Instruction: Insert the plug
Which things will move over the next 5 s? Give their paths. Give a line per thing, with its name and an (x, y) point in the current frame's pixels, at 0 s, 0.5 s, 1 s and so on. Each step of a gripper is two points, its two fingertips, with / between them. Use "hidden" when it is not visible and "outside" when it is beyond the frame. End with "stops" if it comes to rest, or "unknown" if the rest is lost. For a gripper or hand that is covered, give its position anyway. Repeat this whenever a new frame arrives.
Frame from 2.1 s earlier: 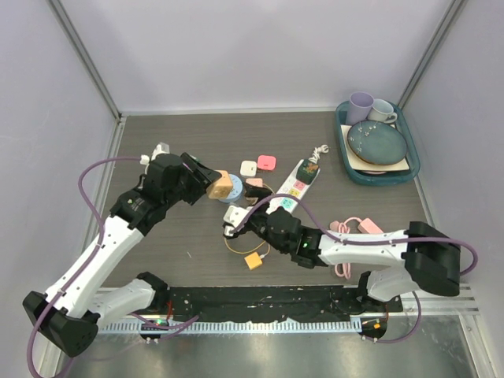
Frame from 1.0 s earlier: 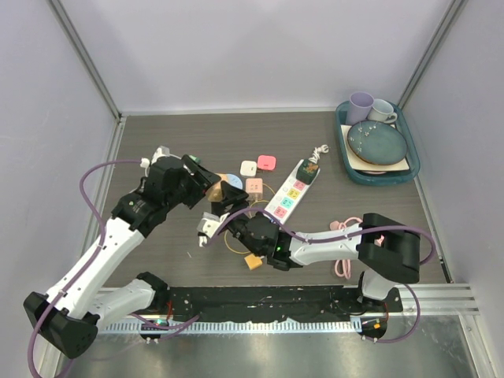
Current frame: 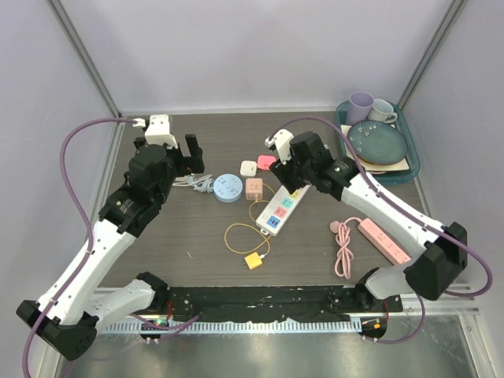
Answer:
robot's left gripper: (168, 150)/(200, 149) (164, 158)/(196, 159) stops
robot's right gripper: (283, 182)/(296, 168) (296, 195)/(307, 184) (292, 193)/(301, 181) (291, 191)/(300, 179) (291, 193)/(299, 181) (290, 192)/(298, 180) (289, 192)/(298, 180) (292, 196)/(301, 183) (290, 197)/(299, 185) (290, 195)/(300, 183) (284, 186)/(303, 170)

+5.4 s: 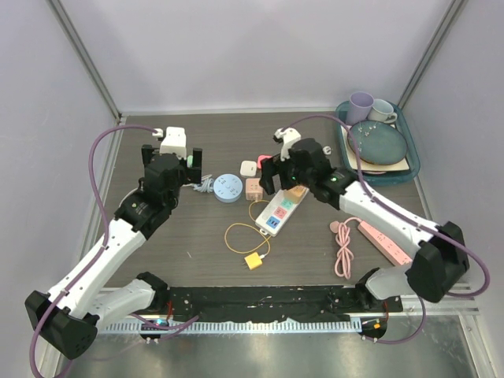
pink cube adapter: (254, 188) (254, 188) (254, 188) (256, 193) (246, 185) (235, 180) (234, 180) (235, 177) (235, 176) (236, 177) (240, 181)
robot's left gripper: (162, 159)/(194, 161) (163, 159)/(195, 161) (163, 159)/(195, 161) (167, 159)/(198, 162) (187, 184)/(213, 182) (215, 191)/(235, 191) (223, 192)/(244, 193) (222, 188)/(243, 189) (226, 183)/(244, 186) (231, 183)/(245, 188) (233, 184)/(247, 193)
robot's right gripper: (262, 181)/(285, 170) (245, 180)/(270, 177) (245, 189)/(264, 187) (249, 192)/(265, 189) (241, 183)/(256, 178) (235, 181)/(246, 179) (233, 181)/(245, 180) (234, 179)/(244, 182) (235, 178)/(244, 184) (236, 179)/(247, 186) (253, 171)/(267, 177)

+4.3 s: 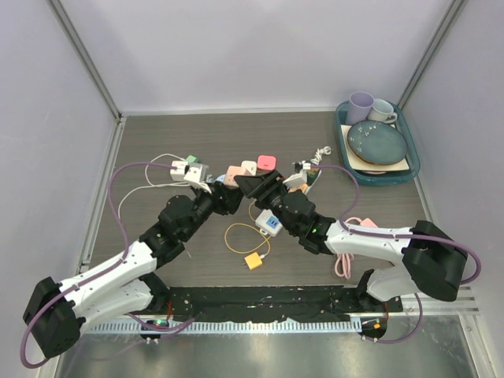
pink cube adapter: (235, 176) (238, 178) (246, 187) (250, 187) (255, 187) (258, 188) (257, 188) (260, 189) (264, 196) stops
robot's left gripper: (230, 184)/(244, 187) (231, 182)/(245, 191) (236, 187)/(249, 198) (240, 181)/(252, 196) (243, 184)/(254, 200) (247, 185)/(257, 201) (246, 185)/(256, 201) (245, 186)/(260, 206) (240, 195)/(264, 213) (247, 196)/(270, 206) (258, 197)/(271, 205)
robot's right gripper: (236, 178)/(245, 184) (246, 175)/(260, 182) (259, 161)/(276, 167) (259, 171)/(279, 178) (257, 168)/(276, 177) (248, 175)/(266, 188) (248, 180)/(261, 192) (251, 182)/(263, 192) (260, 193)/(272, 197) stops

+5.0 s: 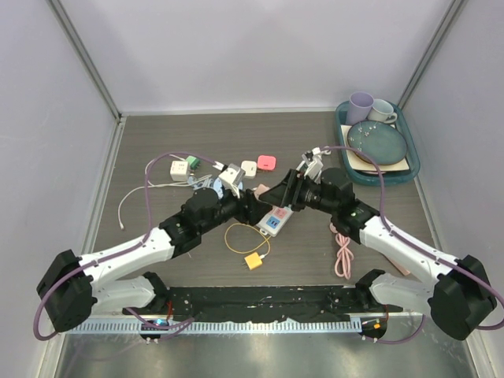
pink cube adapter: (264, 196) (261, 199) (257, 199) (259, 200) (262, 200) (264, 198) (273, 196) (288, 196) (287, 198) (283, 202) (280, 205)
robot's left gripper: (258, 197)/(271, 205) (252, 194)/(262, 211) (249, 191)/(259, 210) (252, 192)/(261, 212) (255, 193)/(264, 213) (255, 193)/(265, 215) (232, 174)/(255, 199) (174, 153)/(206, 161) (154, 154)/(188, 157) stops
robot's right gripper: (261, 196)/(272, 198) (265, 183)/(280, 186) (264, 191)/(278, 195) (259, 192)/(268, 196) (258, 197)/(266, 201) (259, 200)/(265, 202) (271, 186)/(282, 185) (286, 197)/(299, 189) (282, 206)/(292, 195) (276, 211)/(285, 198) (274, 210)/(283, 198)

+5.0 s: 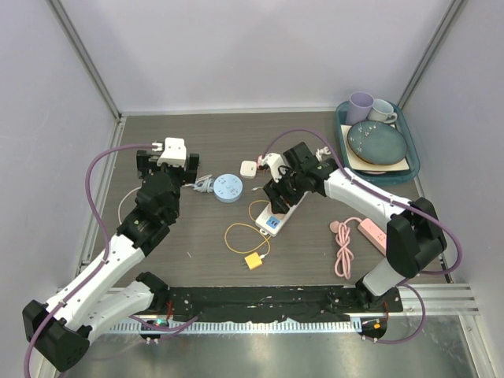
robot's right gripper: (274, 210)/(283, 198) (276, 211)/(285, 198) (276, 211)/(285, 199) (277, 213)/(286, 200) (277, 212)/(287, 200) (277, 213)/(288, 201) (277, 213)/(288, 201) (277, 214)/(287, 202) (277, 214)/(287, 202) (279, 216)/(294, 202) (276, 205)/(301, 198)

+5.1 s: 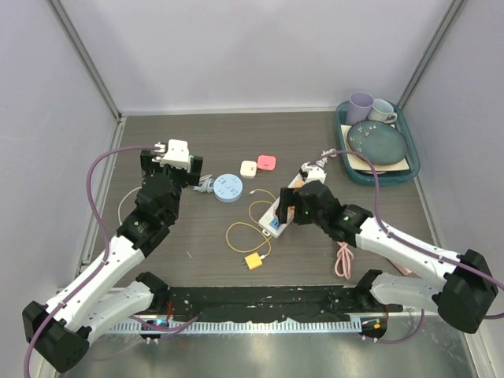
orange cube adapter: (302, 188) (302, 188) (301, 182) (301, 168) (305, 154) (306, 147) (309, 143) stops
pink cube adapter: (285, 209) (285, 209) (285, 209) hidden hidden hidden hidden (310, 161) stops
white power strip with coloured sockets: (292, 200) (292, 200) (292, 195) (294, 182) (299, 169) (301, 161) (305, 157) stops
dark green cube adapter: (316, 173) (316, 173) (312, 166) (306, 151) (306, 138) (306, 129) (308, 125) stops
yellow cable: (251, 224) (251, 224) (252, 224) (256, 224) (262, 226) stops
round light blue socket hub: (228, 188) (228, 188) (228, 188) (228, 188) (228, 188) (228, 188) (228, 188) (228, 188) (228, 188) (226, 193) (223, 208)
robot's left gripper: (158, 153)/(191, 157) (158, 153)/(191, 157) (157, 153)/(191, 157) (157, 153)/(191, 157) (158, 153)/(191, 157) (158, 152)/(192, 157) (159, 153)/(192, 157) (166, 155)/(198, 158) (191, 173)/(219, 175) (216, 168)/(241, 171) (219, 186)/(243, 190)
robot's right gripper: (277, 212)/(303, 209) (274, 205)/(299, 213) (278, 205)/(296, 210) (294, 184)/(312, 186) (299, 174)/(315, 172) (299, 170)/(315, 170) (302, 168)/(323, 167) (298, 176)/(325, 175) (288, 207)/(312, 204) (283, 210)/(307, 206) (283, 212)/(306, 207)

